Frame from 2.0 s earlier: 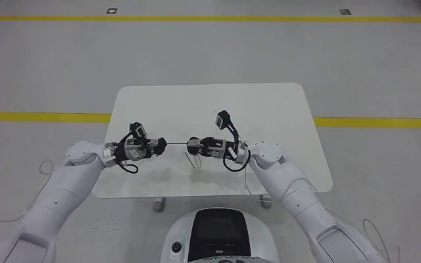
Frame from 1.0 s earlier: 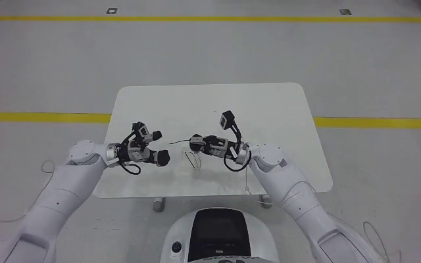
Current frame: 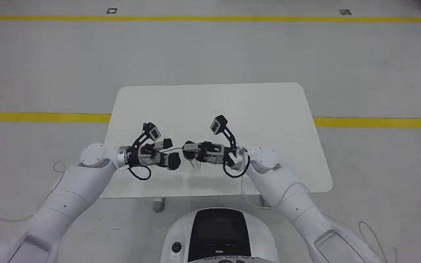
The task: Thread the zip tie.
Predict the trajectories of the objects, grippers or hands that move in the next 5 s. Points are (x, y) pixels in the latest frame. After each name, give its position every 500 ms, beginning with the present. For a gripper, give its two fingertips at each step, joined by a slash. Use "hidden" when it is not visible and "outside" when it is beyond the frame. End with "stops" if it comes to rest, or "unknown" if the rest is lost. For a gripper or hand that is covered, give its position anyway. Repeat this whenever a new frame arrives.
black zip tie: (174, 149) (174, 152) (173, 154) (172, 156) (173, 156) (173, 157) (172, 158) (170, 156) (172, 150) (167, 142) (164, 139)
robot's left gripper: (180, 162)/(170, 142) (181, 163)/(169, 143) (180, 163)/(170, 143) (182, 160)/(177, 149) (182, 158)/(180, 154) (182, 157)/(181, 155) (182, 158)/(182, 157) (179, 155)/(179, 154) (182, 157)/(182, 156) (171, 135)/(171, 135) (174, 137)/(174, 137)
robot's right gripper: (182, 147)/(182, 148) (178, 150)/(178, 150) (180, 153)/(180, 154) (182, 155)/(182, 155) (182, 156)/(182, 156) (182, 156)/(182, 156) (181, 157)/(181, 157) (186, 148)/(186, 157) (195, 138)/(194, 159) stops

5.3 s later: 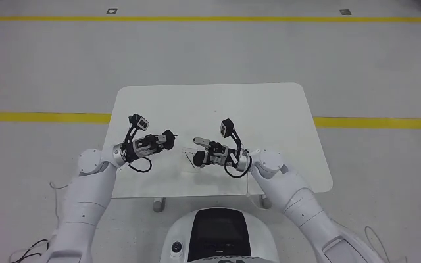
black zip tie: (166, 139) (160, 140) (156, 141) stops
robot's left gripper: (175, 136)/(174, 136) (169, 138)/(168, 137) (165, 138)/(165, 138) stops
robot's right gripper: (195, 138)/(194, 159) (195, 138)/(194, 159) (195, 138)/(194, 159) (195, 138)/(194, 159) (194, 135)/(200, 153) (178, 147)/(206, 148) (177, 152)/(207, 148) (171, 155)/(203, 150) (174, 157)/(205, 148) (175, 161)/(206, 148) (173, 156)/(203, 143)

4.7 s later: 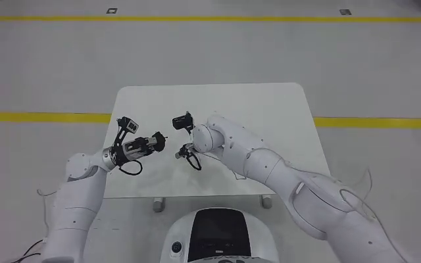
robot's right gripper: (174, 157)/(205, 145) (174, 156)/(203, 142) (173, 158)/(201, 144) (186, 156)/(190, 154) (190, 162)/(193, 161) (190, 164)/(194, 162) (188, 165)/(192, 162) (186, 167)/(192, 163) (189, 164)/(192, 162) stops

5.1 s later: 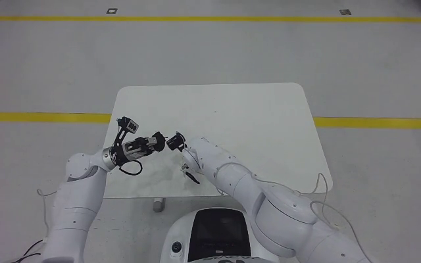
black zip tie: (189, 161) (187, 158) (185, 151) (187, 149) (188, 138) (185, 127) (186, 122) (182, 123) (176, 126) (174, 128) (169, 132)
robot's right gripper: (192, 162)/(192, 162) (188, 157)/(188, 157) (184, 150)/(185, 150) (185, 147)/(186, 147) (185, 143)/(185, 143) (185, 121)/(186, 121) (183, 121)/(184, 121) (184, 119)/(184, 119) (174, 121)/(175, 121) (174, 122)/(174, 121) (167, 127)/(167, 127)

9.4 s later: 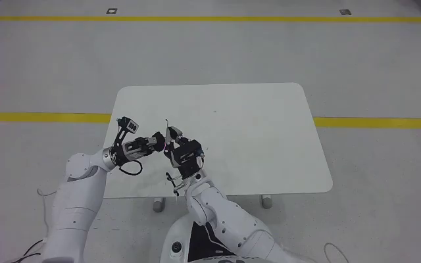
black zip tie: (167, 132) (167, 133) (167, 135) (167, 136) (167, 136) (166, 138) (166, 139) stops
robot's right gripper: (166, 127)/(167, 127) (168, 128)/(168, 128) (166, 130)/(166, 130) (166, 131)/(167, 131) (166, 132)/(167, 132) (165, 133)/(166, 133) (165, 134)/(165, 134) (159, 138)/(177, 130) (161, 156)/(201, 131) (166, 152)/(201, 124) (164, 159)/(190, 125)

